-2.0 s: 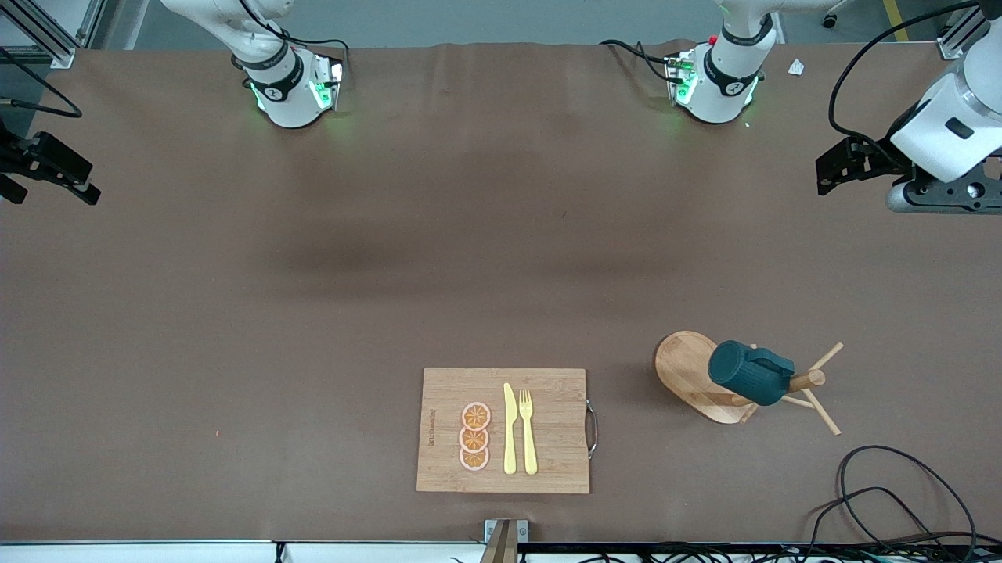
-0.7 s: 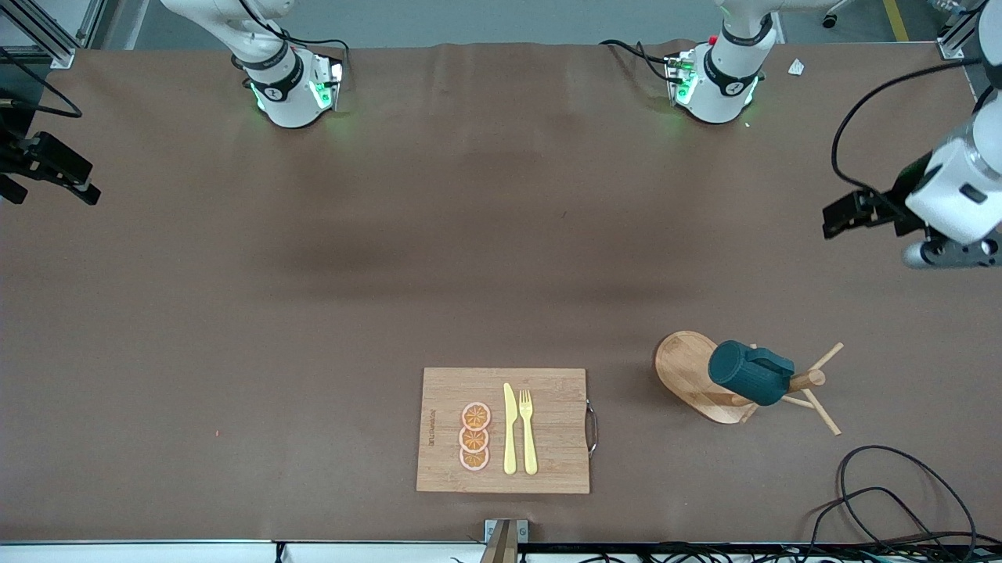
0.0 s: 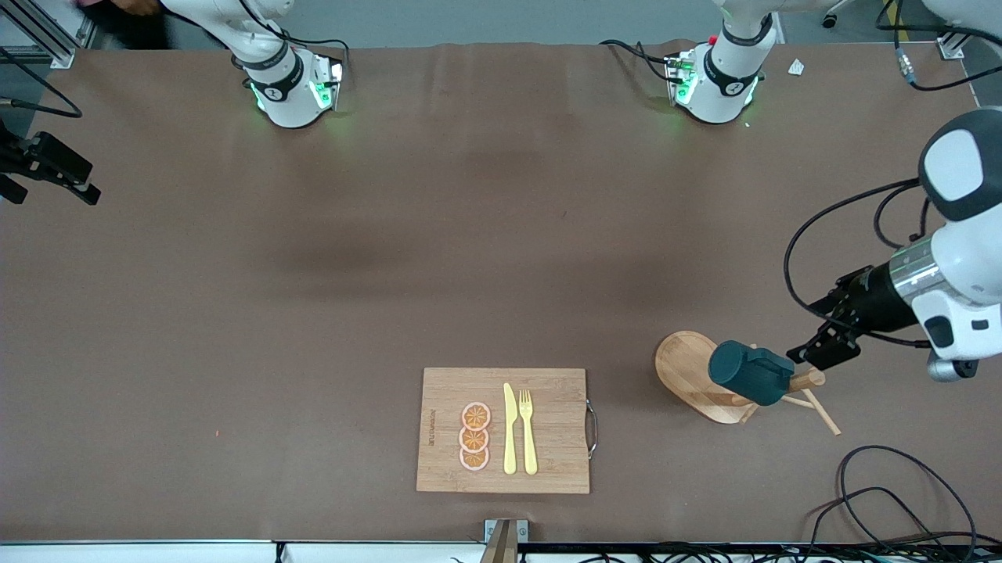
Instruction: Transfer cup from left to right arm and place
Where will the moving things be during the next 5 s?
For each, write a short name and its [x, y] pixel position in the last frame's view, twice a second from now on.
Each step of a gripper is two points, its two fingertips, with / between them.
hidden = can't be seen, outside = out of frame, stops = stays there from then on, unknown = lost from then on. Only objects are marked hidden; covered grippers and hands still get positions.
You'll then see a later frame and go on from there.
dark teal cup: [750, 372] [750, 372] [750, 372] [749, 372] [749, 372] [748, 372] [746, 371] [712, 357] [636, 332] [578, 321] [543, 314]
robot's left gripper: [793, 358]/[811, 314] [777, 383]/[788, 336] [770, 398]/[772, 347] [758, 398]/[759, 348] [750, 397]/[752, 349] [748, 395]/[750, 352] [751, 398]/[752, 355] [726, 386]/[732, 342] [625, 349]/[646, 313] [565, 331]/[596, 304] [519, 319]/[554, 299]

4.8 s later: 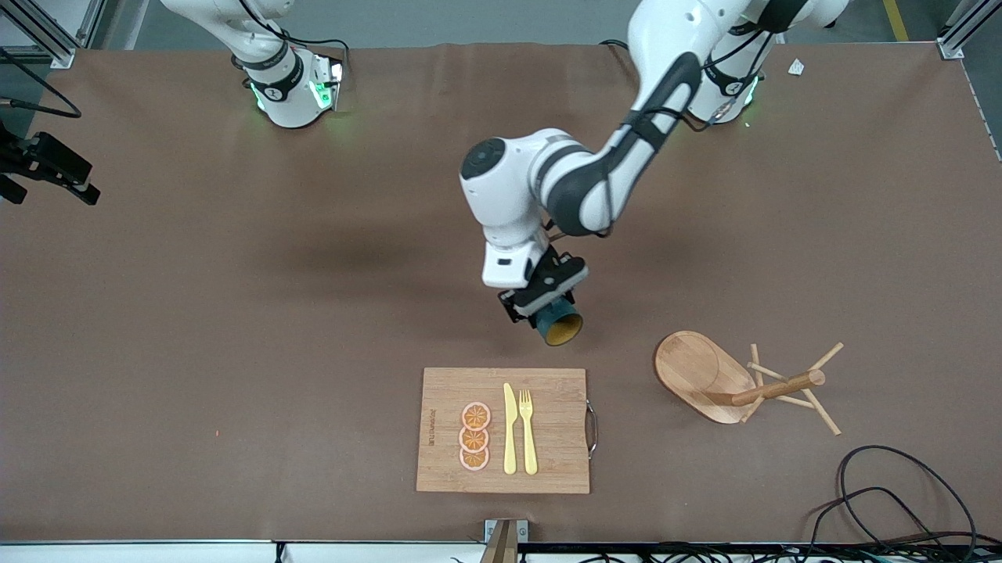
dark teal cup: [556, 319] [517, 304] [481, 291] [466, 286] [461, 283] stops
robot's left gripper: [534, 323]/[569, 302] [485, 305]/[520, 289] [465, 297]/[500, 286] [444, 292]/[480, 287] [444, 294]/[480, 292] [436, 281]/[478, 279] [439, 252]/[478, 245] [429, 214]/[469, 199] [480, 239]/[527, 214] [563, 274]/[614, 245] [693, 271]/[754, 246]
robot's right gripper: [25, 198]/[94, 199] [25, 198]/[93, 199] [25, 198]/[94, 199] [24, 198]/[93, 199] [22, 198]/[90, 199] [22, 197]/[90, 199] [21, 197]/[89, 199] [12, 196]/[80, 199] [43, 221]/[109, 216] [154, 267]/[211, 264] [324, 282]/[373, 296]

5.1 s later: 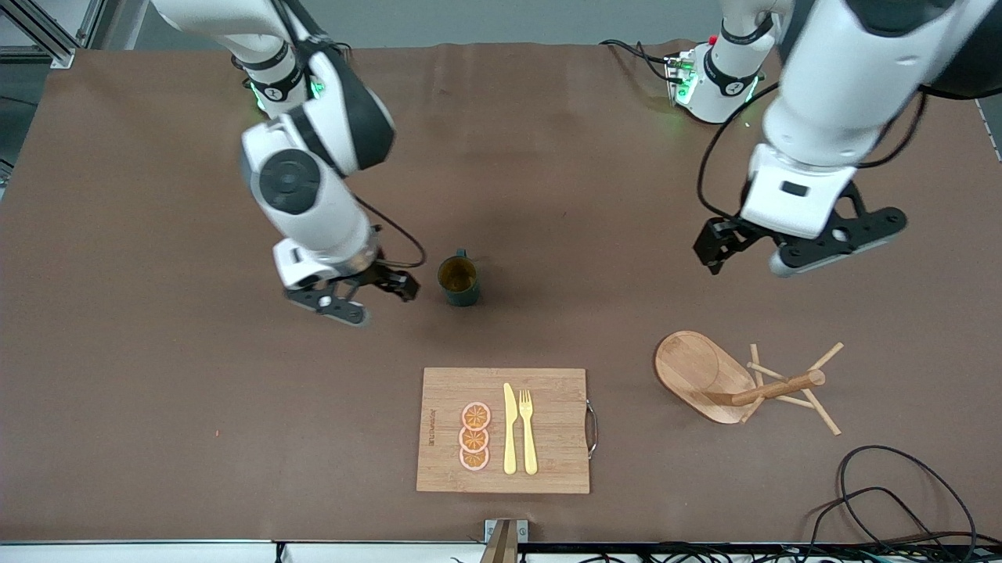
dark teal cup: [459, 280] [459, 280] hidden hidden hidden hidden [218, 369] stops
robot's left gripper: [712, 269]/[774, 247] [758, 263]/[822, 246] [779, 266]/[843, 248] [804, 258]/[873, 250] [836, 228]/[908, 229] [866, 201]/[937, 203] [832, 184]/[900, 188] stops
robot's right gripper: [357, 280]/[403, 296] [447, 275]/[484, 293] [456, 283]/[486, 299] [468, 287]/[472, 289] [435, 301]/[437, 301] [305, 348]/[307, 348] [224, 365]/[226, 365] [227, 361]/[233, 361] [186, 365]/[228, 365] [98, 314]/[158, 319] [47, 215]/[113, 224]

